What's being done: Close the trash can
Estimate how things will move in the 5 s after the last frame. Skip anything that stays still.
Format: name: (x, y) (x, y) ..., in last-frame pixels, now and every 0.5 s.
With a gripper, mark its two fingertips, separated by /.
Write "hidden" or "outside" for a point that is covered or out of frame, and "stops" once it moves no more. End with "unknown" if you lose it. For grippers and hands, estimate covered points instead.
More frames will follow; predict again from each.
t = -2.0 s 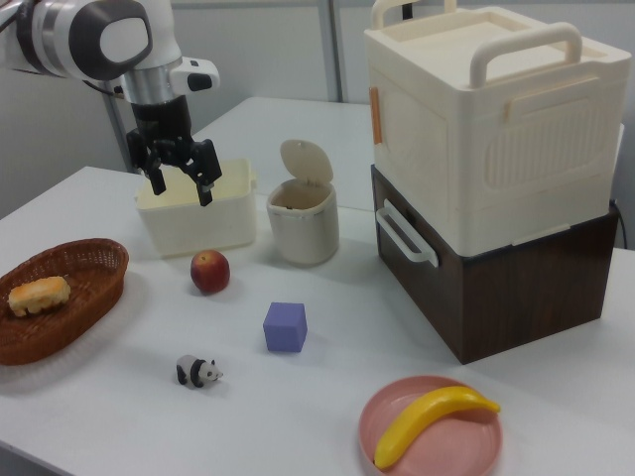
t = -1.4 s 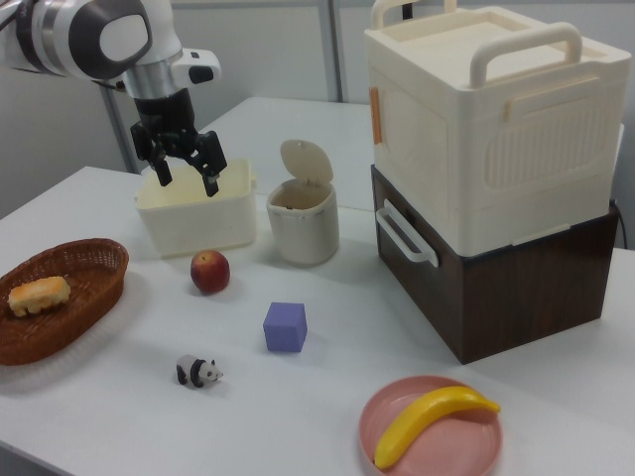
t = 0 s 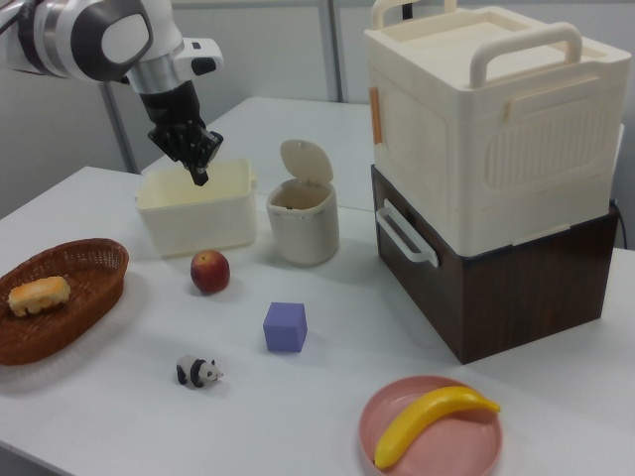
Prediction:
gripper: (205, 183)/(205, 183) (216, 177)/(216, 177) (247, 154)/(247, 154) (294, 121)/(293, 121) (306, 117)/(306, 117) (312, 124)/(312, 123) (314, 134)/(313, 134) (313, 137)/(313, 137) (310, 140)/(310, 140) (312, 140)/(312, 140) (305, 150)/(305, 150)

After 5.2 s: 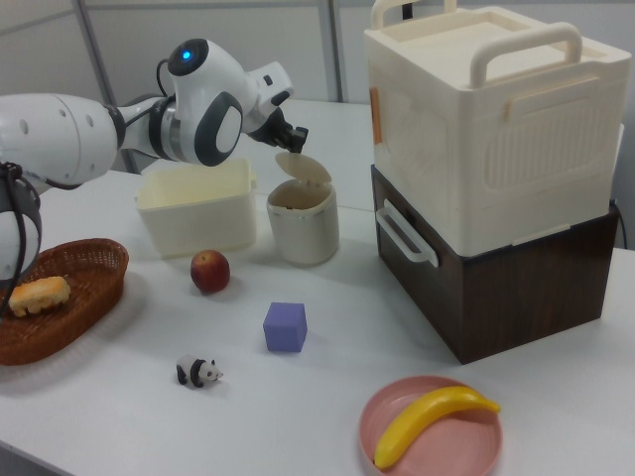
white trash can lid: (304, 169) (303, 173) (302, 178) (302, 184) (302, 190) stops
gripper: (301, 152)/(301, 152) (294, 158)/(293, 158) (296, 166)/(295, 166) (296, 181)/(295, 181) (295, 196)/(295, 196) (295, 204)/(295, 204) (296, 204)/(296, 204) (283, 159)/(282, 159) (214, 178)/(195, 176) (206, 182)/(163, 176) (220, 183)/(177, 172)

